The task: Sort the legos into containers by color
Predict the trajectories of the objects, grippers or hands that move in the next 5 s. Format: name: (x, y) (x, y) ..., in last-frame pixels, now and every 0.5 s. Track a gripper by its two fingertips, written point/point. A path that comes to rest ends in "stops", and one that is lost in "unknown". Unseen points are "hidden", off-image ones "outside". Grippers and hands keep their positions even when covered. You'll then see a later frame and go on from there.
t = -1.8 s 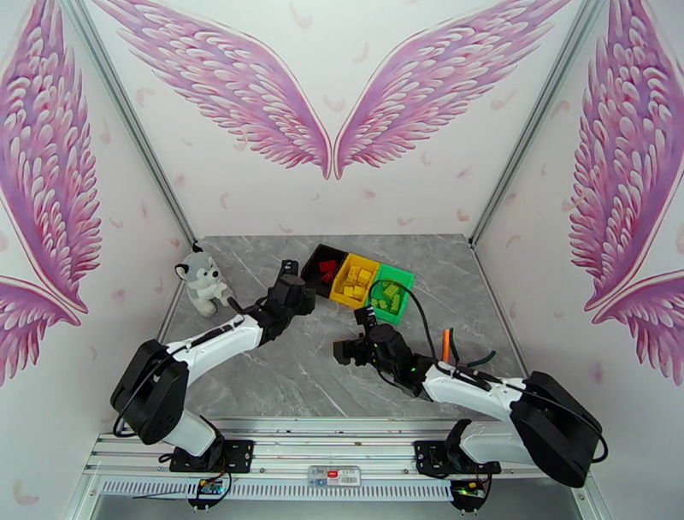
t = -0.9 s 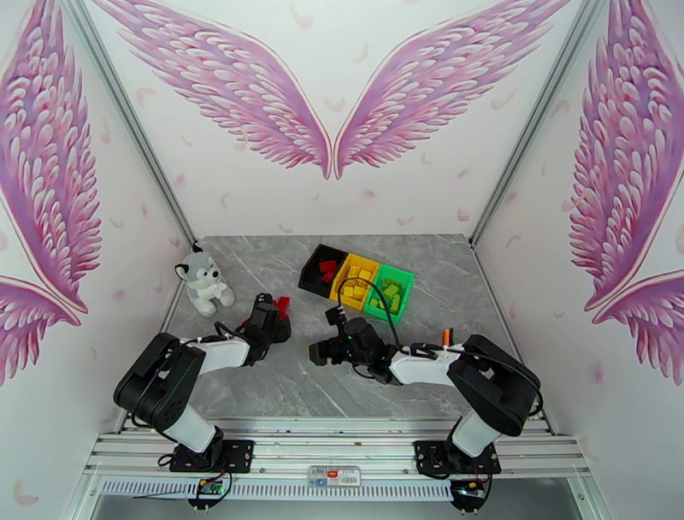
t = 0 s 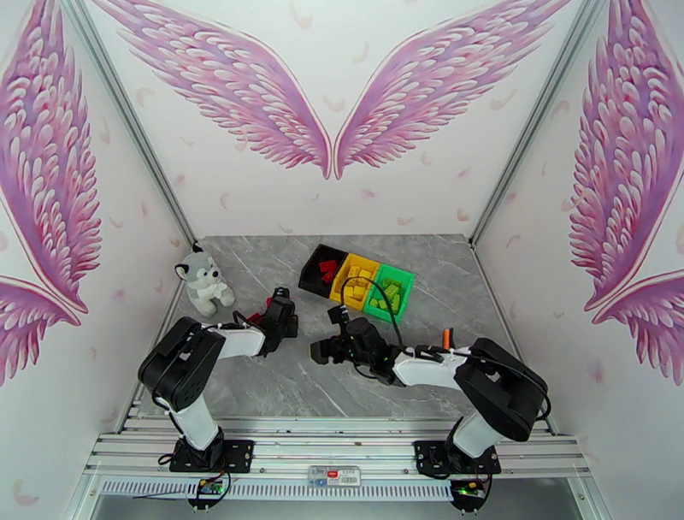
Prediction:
red lego brick: hidden (300, 314) (315, 275) (320, 282) hidden (320, 282) stops
red lego brick: hidden hidden hidden (283, 306) (283, 306) hidden hidden hidden hidden (279, 323) hidden
left gripper: (281, 318)/(292, 322) (295, 311)/(306, 317) (311, 274)/(322, 279) (316, 264)/(336, 270) (310, 267)/(329, 274) (285, 287)/(302, 292) (283, 293)/(299, 298) (281, 298)/(296, 304) (281, 301)/(296, 306) stops
right gripper: (311, 347)/(343, 330) (320, 342)/(352, 327) (335, 338)/(364, 327) (354, 341)/(387, 332) (352, 345)/(384, 336) (331, 347)/(362, 335) (328, 346)/(359, 334) stops

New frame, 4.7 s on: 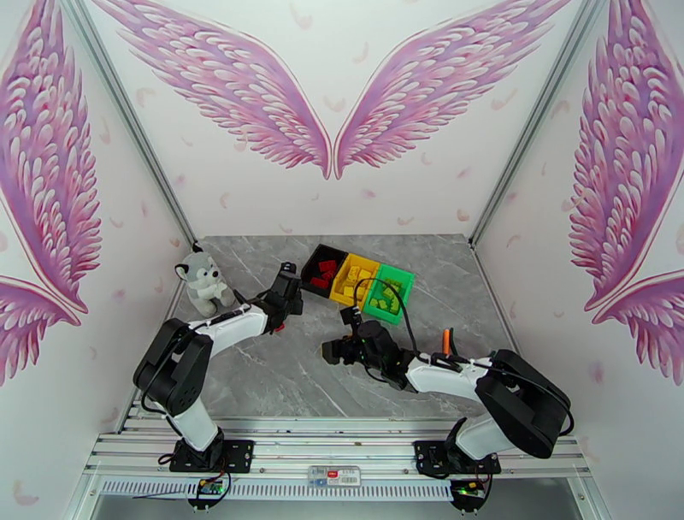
red lego brick: (279, 323) hidden hidden (293, 309) hidden (311, 280) (321, 271) stops
left gripper: (283, 301)/(298, 306) (281, 308)/(296, 314) (278, 316)/(295, 322) (283, 312)/(296, 318) (286, 309)/(297, 314) (300, 285)/(311, 290) (308, 271)/(321, 277) (291, 280)/(308, 286) (270, 290)/(291, 296) (261, 298)/(282, 303) (271, 301)/(287, 306)
right gripper: (323, 346)/(354, 333) (325, 346)/(356, 334) (327, 347)/(357, 335) (328, 347)/(358, 335) (331, 346)/(361, 334) (340, 343)/(370, 333) (346, 343)/(376, 334) (348, 348)/(379, 339) (344, 353)/(376, 342) (332, 354)/(362, 341) (330, 354)/(360, 341)

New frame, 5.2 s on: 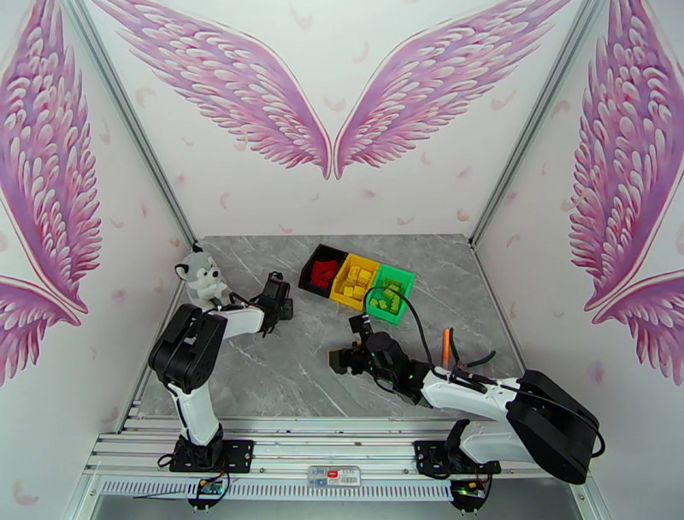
left gripper: (276, 303)/(287, 307) (289, 293)/(301, 298) (304, 281)/(317, 286) (318, 267)/(335, 273) (301, 283)/(320, 289) (261, 301)/(282, 308) (252, 305)/(274, 311) (253, 309)/(274, 314) (264, 310)/(280, 316) (271, 311)/(283, 316) (277, 309)/(288, 313)
right gripper: (330, 354)/(360, 341) (336, 349)/(367, 338) (344, 346)/(376, 337) (357, 349)/(390, 340) (351, 354)/(383, 344) (326, 360)/(358, 345) (314, 360)/(344, 344) stops

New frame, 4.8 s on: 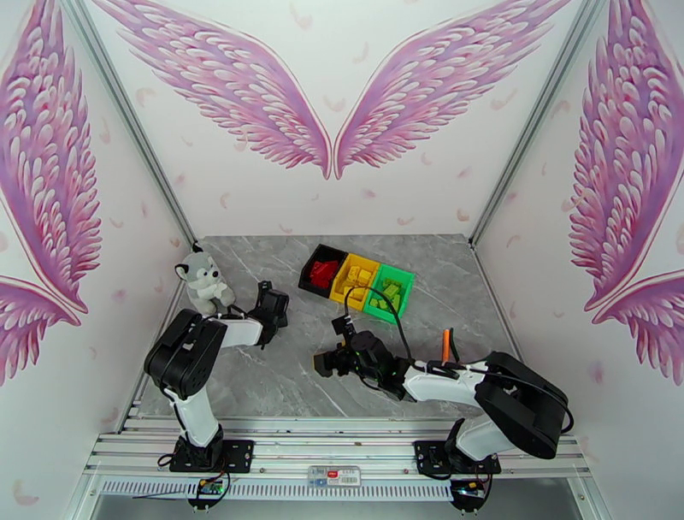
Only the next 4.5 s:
left gripper: (271, 311)/(282, 316) (285, 306)/(296, 310) (304, 281)/(319, 287) (298, 269)/(321, 275) (255, 275)/(289, 280) (223, 291)/(266, 291) (205, 307)/(251, 303) (201, 313)/(244, 307) (201, 312)/(241, 307) (196, 304)/(235, 296)
right gripper: (314, 358)/(344, 342) (322, 353)/(353, 339) (342, 350)/(375, 340) (358, 345)/(394, 339) (367, 335)/(406, 334) (393, 327)/(432, 327) (412, 325)/(457, 325) (409, 318)/(455, 318) (403, 307)/(444, 305) (409, 297)/(450, 300)

